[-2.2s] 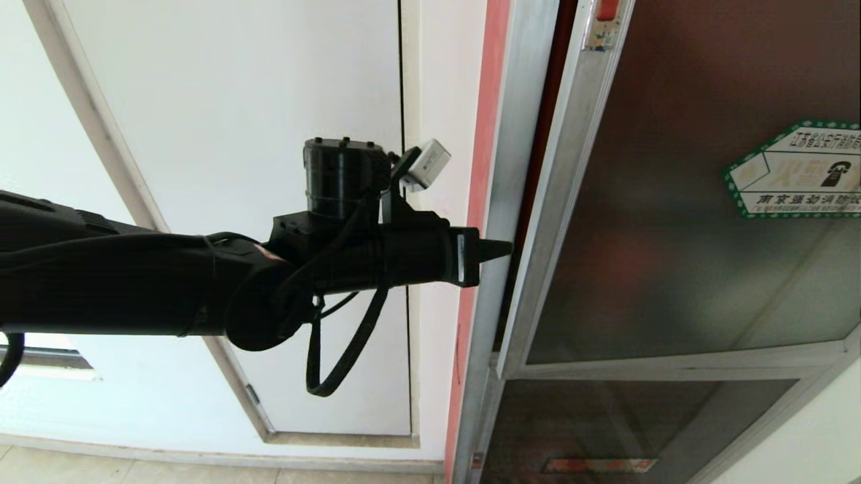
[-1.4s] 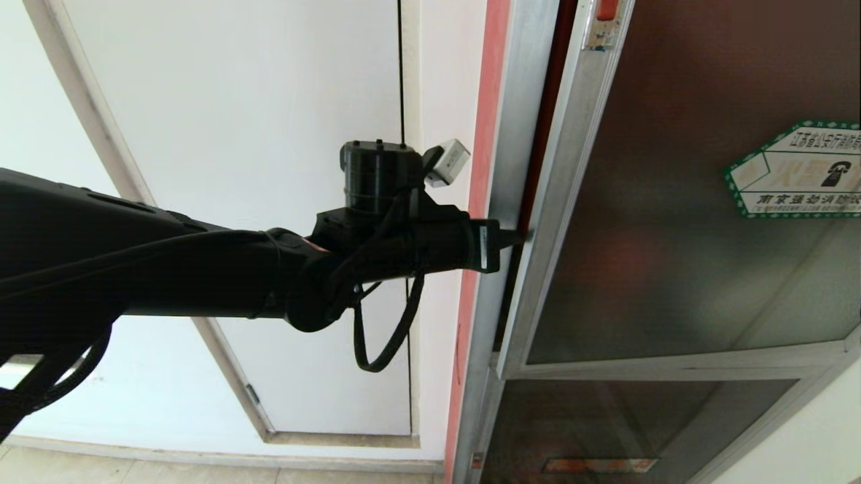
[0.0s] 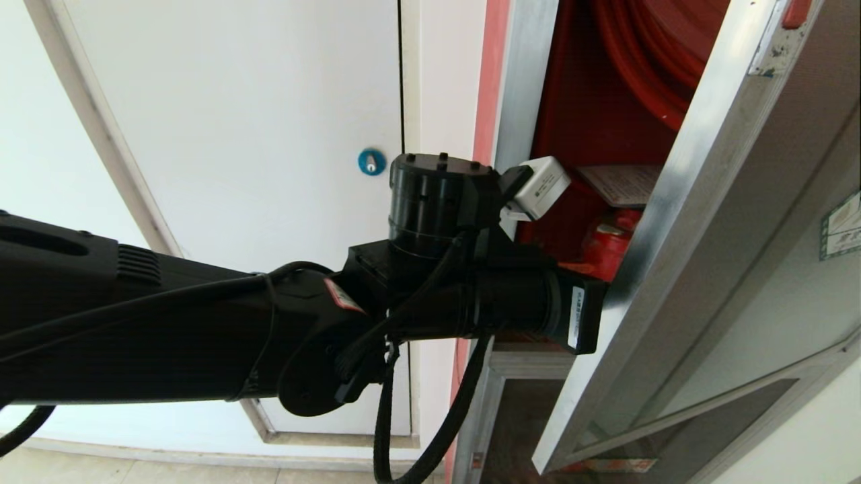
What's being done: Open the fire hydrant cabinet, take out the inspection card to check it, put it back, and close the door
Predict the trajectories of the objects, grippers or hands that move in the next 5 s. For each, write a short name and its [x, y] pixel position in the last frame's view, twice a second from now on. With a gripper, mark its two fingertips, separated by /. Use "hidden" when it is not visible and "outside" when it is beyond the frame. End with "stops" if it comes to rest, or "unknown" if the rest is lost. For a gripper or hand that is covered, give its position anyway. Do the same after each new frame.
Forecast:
aluminium-framed glass cabinet door: [747, 249] [765, 293] [794, 362] [819, 410] [825, 413] stops
left gripper: [632, 296]/[635, 302] [664, 324]/[668, 333] [705, 363]/[711, 371] [761, 417]/[769, 426] outside outside outside outside outside [513, 409]/[516, 416] [314, 362]/[316, 368]

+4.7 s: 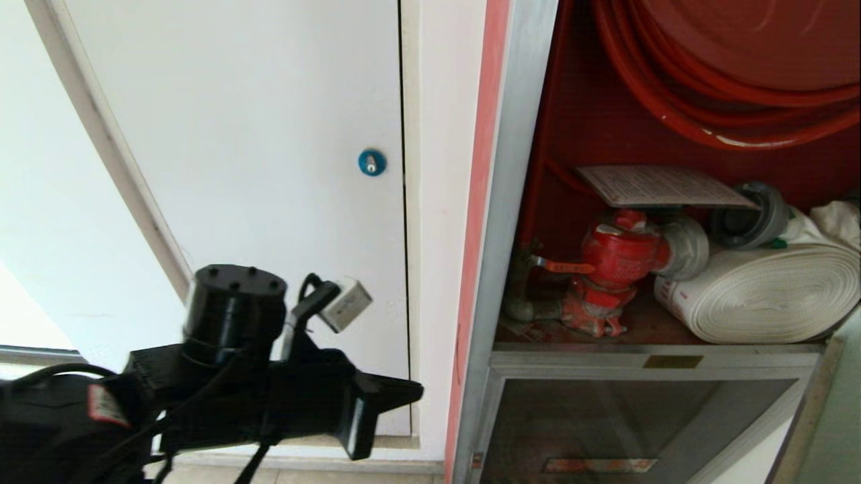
aluminium-framed glass cabinet door: [829, 414] [829, 414] [829, 414] [829, 414] [829, 414] [829, 414] [821, 407] [791, 352] [758, 279] [752, 242] [747, 215]
left gripper: [420, 387]/[421, 394] [222, 339]/[224, 346] outside outside outside outside outside outside outside outside outside

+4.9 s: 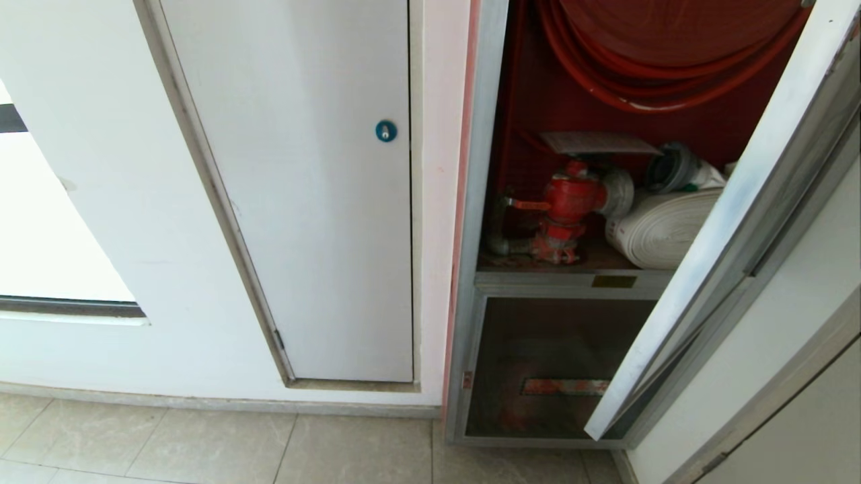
right gripper: outside outside outside outside outside [724, 250]/[730, 243] [696, 223]/[702, 216] [680, 208]/[687, 201] [680, 198]/[687, 191] [672, 177]/[678, 171] [681, 160]/[688, 153]

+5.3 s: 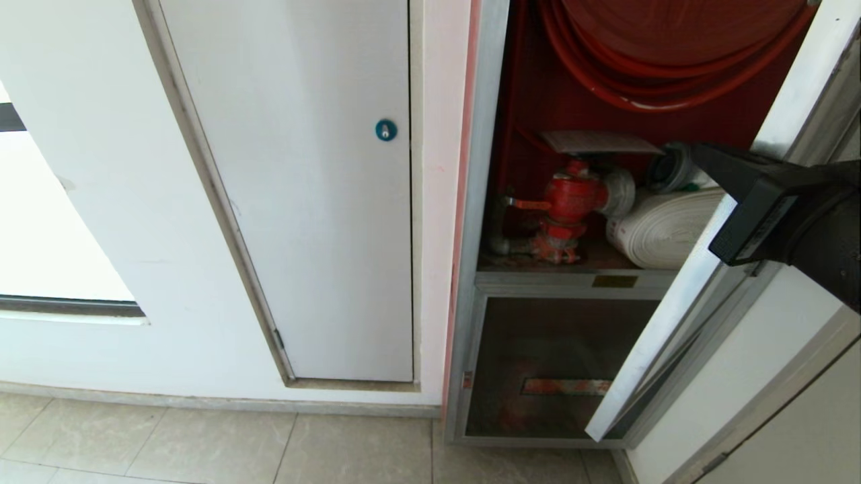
aluminium-framed glass cabinet door: [747, 215] [748, 220] [753, 249] [778, 288] [795, 312] [804, 323] [810, 317] [814, 306] [818, 298] [819, 292] [820, 288]
right gripper: [691, 155]/[698, 148] [721, 145]/[728, 139] [748, 129]/[755, 122] [798, 145]/[805, 137] [850, 155]/[857, 145] outside outside outside outside outside outside

